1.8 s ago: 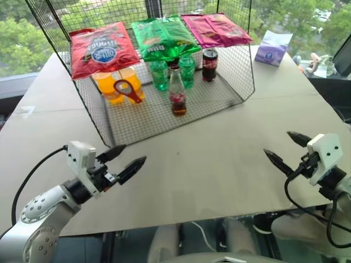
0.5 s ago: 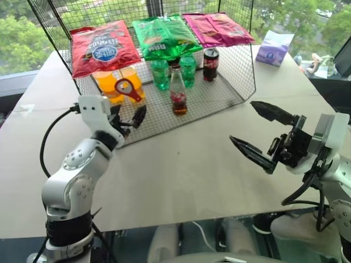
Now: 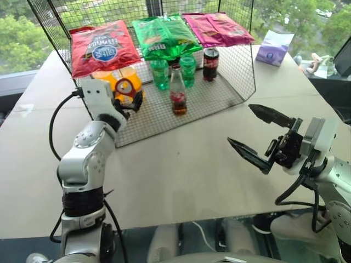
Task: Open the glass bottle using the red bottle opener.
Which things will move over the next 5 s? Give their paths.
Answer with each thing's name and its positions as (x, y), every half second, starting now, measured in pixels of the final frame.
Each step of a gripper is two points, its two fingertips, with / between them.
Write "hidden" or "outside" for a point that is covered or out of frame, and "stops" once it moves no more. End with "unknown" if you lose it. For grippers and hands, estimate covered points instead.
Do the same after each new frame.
red bottle opener: (128, 89) (131, 89) (146, 106) (165, 116) (178, 128) (182, 137) (183, 142) (185, 143) (186, 138) (187, 136) (202, 126)
left gripper: (113, 92)/(141, 91) (126, 88)/(133, 88) (144, 106)/(149, 107) (165, 115)/(169, 117) (178, 126)/(182, 129) (182, 135)/(186, 138) (184, 140)/(188, 143) (186, 141)/(191, 144) (186, 136)/(191, 139) (185, 130)/(190, 137) (165, 105)/(179, 115)
right gripper: (248, 105)/(227, 138) (252, 106)/(229, 137) (245, 117)/(225, 144) (218, 129)/(205, 149) (196, 137)/(189, 155) (190, 141)/(184, 159) (187, 144)/(182, 160) (186, 145)/(182, 162) (188, 144)/(183, 155) (190, 145)/(186, 152) (202, 137)/(199, 142)

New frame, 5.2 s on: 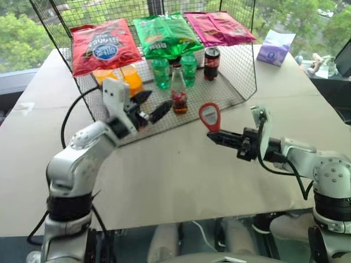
red bottle opener: (211, 119) (216, 111) (220, 106) (223, 106) (229, 104) (224, 106) (223, 107) (215, 104) (207, 104) stops
glass cola bottle: (179, 90) (178, 90) (179, 90) (180, 94) (195, 121) stops
red metal bottle cap: (177, 65) (176, 64) (176, 64) (175, 67) (194, 95) (197, 99) stops
left gripper: (152, 91)/(173, 101) (160, 83)/(180, 92) (169, 81)/(188, 90) (174, 85)/(191, 93) (192, 111)/(206, 124) (194, 107)/(211, 126) (196, 108)/(208, 121) stops
right gripper: (210, 131)/(207, 135) (214, 122)/(210, 125) (216, 117)/(212, 120) (219, 117)/(215, 120) (227, 115)/(223, 117) (227, 112)/(222, 115) (227, 112)/(222, 115) (220, 107)/(217, 111) (215, 102)/(212, 108) (215, 99)/(213, 105) (216, 96)/(214, 102)

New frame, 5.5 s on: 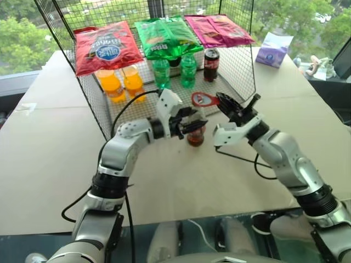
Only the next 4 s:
red bottle opener: (207, 100) (206, 98) (211, 93) (236, 95) (226, 132) (223, 138) stops
red metal bottle cap: (199, 99) (199, 98) (177, 110) (95, 158) (102, 144) (102, 144) (100, 146) hidden hidden
left gripper: (197, 110)/(208, 121) (197, 110)/(208, 121) (197, 110)/(208, 121) (196, 110)/(208, 121) (195, 110)/(207, 121) (194, 110)/(206, 122) (191, 106)/(208, 127) (168, 129)/(182, 149) (150, 152)/(164, 171)
right gripper: (217, 93)/(216, 100) (214, 91)/(213, 99) (219, 89)/(217, 96) (241, 99)/(236, 104) (230, 137)/(222, 141) (232, 135)/(214, 141) (239, 119)/(220, 131) (257, 132)/(240, 148) (281, 144)/(263, 161)

